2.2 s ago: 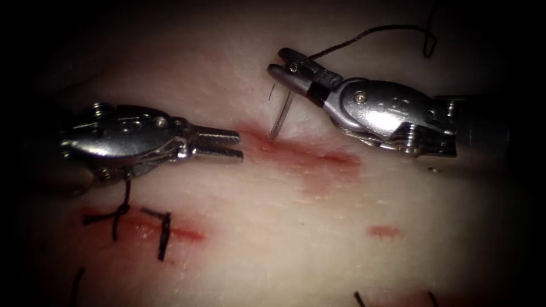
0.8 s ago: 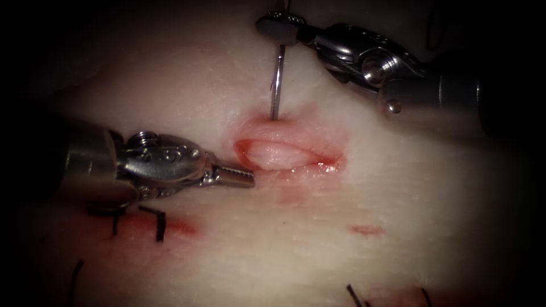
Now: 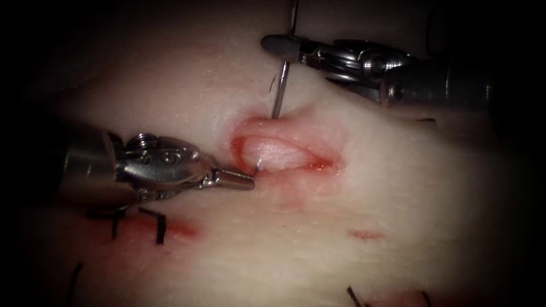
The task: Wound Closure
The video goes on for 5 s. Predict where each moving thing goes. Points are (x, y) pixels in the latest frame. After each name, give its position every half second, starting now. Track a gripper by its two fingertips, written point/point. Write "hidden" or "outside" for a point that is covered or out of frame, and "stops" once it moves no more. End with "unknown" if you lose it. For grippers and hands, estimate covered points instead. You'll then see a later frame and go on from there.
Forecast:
curved metal suture needle: (279, 94) (266, 126) (279, 119) (287, 116) (287, 117) (287, 117) (287, 115) (280, 104) (281, 142) (274, 181) (265, 122)
black suture thread: (431, 21) (431, 21) (431, 19) (431, 17) (431, 17) (431, 18) (431, 18) (431, 17) (359, 14) (336, 17) (325, 36)
left gripper: (254, 179)/(254, 188) (255, 173)/(254, 183) (245, 152)/(246, 164) (281, 150)/(277, 166) (285, 136)/(280, 177) (290, 139)/(285, 181) (298, 146)/(295, 176) (293, 139)/(294, 156) (291, 169)/(290, 190) (277, 199)/(274, 223) (266, 137)/(264, 165)
right gripper: (261, 42)/(265, 38) (243, 84)/(247, 82) (262, 48)/(266, 42) (332, 23)/(337, 19) (347, 26)/(351, 22) (340, 32)/(345, 27) (333, 36)/(338, 31) (331, 37)/(335, 33) (329, 45)/(334, 41) (324, 63)/(329, 57) (326, 74)/(332, 59)

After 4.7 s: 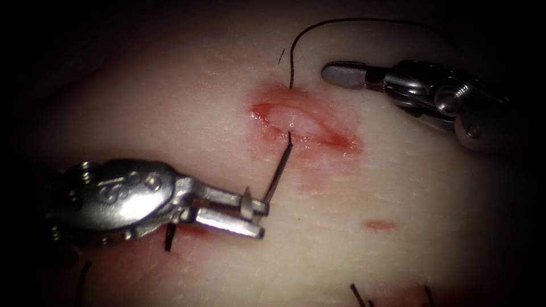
curved metal suture needle: (268, 194) (264, 73) (283, 26) (305, 109) (315, 126) (314, 127) (319, 132) (325, 119) (328, 94) (333, 95) (328, 90)
black suture thread: (346, 20) (311, 46) (312, 44) (318, 40) (320, 39) (320, 39) (320, 39) (322, 36) (326, 27) (328, 28) (323, 33)
left gripper: (268, 208)/(263, 233) (264, 90)/(265, 119) (294, 37)/(298, 66) (313, 161)/(314, 186) (323, 177)/(323, 200) (320, 180)/(320, 203) (321, 177)/(320, 212) (274, 130)/(276, 182) (252, 121)/(252, 130) (287, 124)/(286, 133) (287, 126)/(286, 134)
right gripper: (322, 72)/(326, 66) (328, 75)/(336, 54) (331, 74)/(334, 56) (329, 78)/(328, 63) (299, 98)/(301, 85) (288, 104)/(290, 97) (288, 107)/(291, 103) (300, 81)/(303, 76) (307, 45)/(312, 38) (311, 48)/(317, 38) (308, 42)/(315, 31)

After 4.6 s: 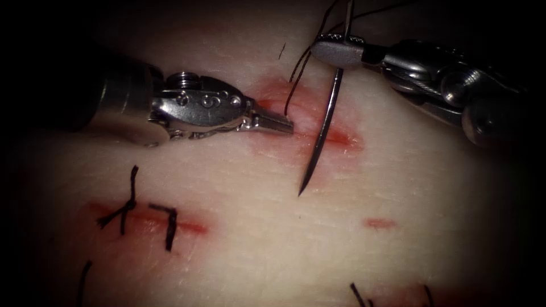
curved metal suture needle: (334, 96) (327, 89) (320, 82) (313, 75) (313, 76) (304, 81) (299, 83) (299, 81) (297, 80) (294, 83) (291, 86)
black suture thread: (328, 28) (321, 35) (314, 41) (306, 48) (308, 55) (305, 62) stops
left gripper: (293, 125)/(293, 133) (286, 127)/(284, 135) (278, 129)/(276, 136) (270, 131)/(267, 138) (270, 136)/(266, 144) (258, 137)/(256, 146) (242, 152)/(242, 163) (248, 172)/(248, 183) (247, 173)/(247, 184) (243, 176)/(243, 187) (239, 178)/(238, 191)
right gripper: (311, 49)/(317, 38) (307, 40)/(314, 29) (302, 32)/(311, 19) (298, 24)/(308, 9) (294, 25)/(304, 10) (279, 36)/(289, 20) (274, 40)/(284, 25) (275, 34)/(286, 20) (277, 30)/(287, 18) (275, 32)/(284, 20) (272, 34)/(281, 23)

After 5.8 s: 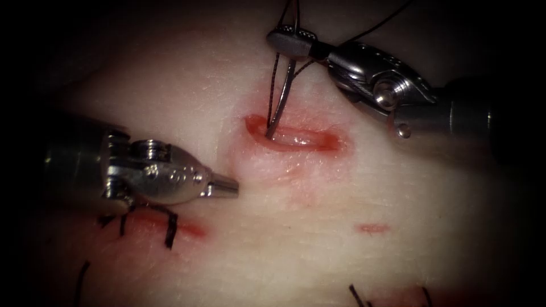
curved metal suture needle: (285, 92) (280, 96) (275, 98) (271, 104) (267, 113) (263, 121) (262, 130) (260, 139) (256, 147) (253, 155) (229, 198)
black suture thread: (299, 68) (295, 75) (290, 82) (288, 88) (283, 94) (280, 100) (279, 103) (279, 106) (279, 109) (277, 111) (288, 85)
left gripper: (239, 183)/(238, 195) (238, 189)/(237, 200) (236, 194)/(234, 204) (234, 200)/(232, 208) (230, 205)/(228, 213) (227, 209)/(225, 217) (225, 213)/(223, 222) (223, 218)/(222, 226) (222, 222)/(220, 230) (221, 224)/(219, 233) (222, 202)/(220, 211)
right gripper: (267, 38)/(275, 29) (260, 45)/(267, 37) (252, 51)/(258, 45) (248, 59)/(253, 54) (244, 67)/(249, 62) (241, 75)/(245, 71) (238, 82)/(243, 78) (236, 92)/(240, 88) (232, 101)/(236, 97) (226, 109)/(230, 105) (198, 136)/(201, 133)

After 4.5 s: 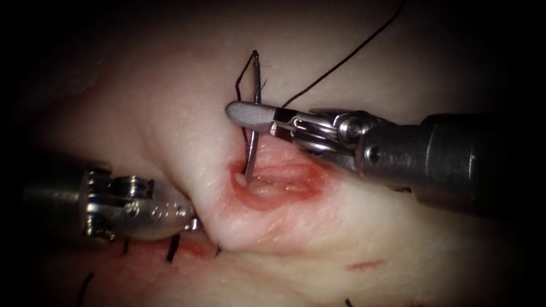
curved metal suture needle: (253, 155) (229, 198) (268, 130) (274, 125) (278, 116) (279, 122) (271, 167) (234, 214) (177, 234) (141, 233) (126, 219)
black suture thread: (277, 111) (288, 85) (299, 73) (299, 73) (299, 73) (299, 77) (305, 80) (318, 70) (326, 62) (307, 71) (291, 83)
left gripper: (221, 224)/(219, 233) (222, 202)/(220, 211) (225, 155)/(225, 167) (260, 170)/(258, 188) (260, 142)/(262, 188) (280, 148)/(280, 169) (270, 181)/(266, 204) (226, 213)/(220, 239) (165, 221)/(154, 253) (108, 219)/(93, 259) (65, 214)/(46, 264)
right gripper: (226, 109)/(230, 105) (198, 136)/(201, 133) (274, 39)/(278, 37) (328, 30)/(331, 26) (326, 43)/(329, 39) (317, 49)/(320, 45) (323, 60)/(327, 57) (313, 108)/(311, 92) (277, 175)/(273, 132) (252, 195)/(255, 142) (251, 170)/(255, 145)

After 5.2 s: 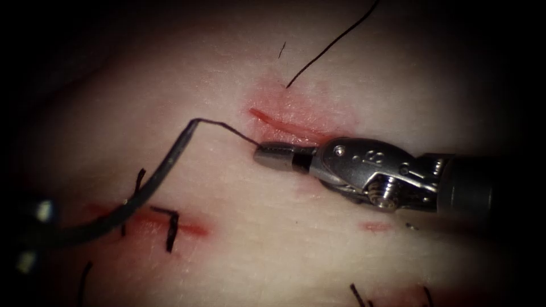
curved metal suture needle: (122, 211) hidden hidden hidden hidden (51, 62) hidden hidden hidden (60, 32) (55, 37)
black suture thread: (288, 88) (264, 115) (242, 136) (241, 143) (244, 152) (222, 181) (219, 176) (236, 148) (239, 148) (220, 190) (188, 222)
right gripper: (253, 156)/(256, 148) (219, 208)/(230, 164) (208, 238)/(228, 167) (233, 205)/(248, 156) (236, 182)/(244, 160) (193, 225)/(198, 213) (192, 237)/(207, 202) (237, 199)/(260, 145) (242, 166)/(248, 155) (202, 231)/(208, 220) (142, 282)/(149, 269)

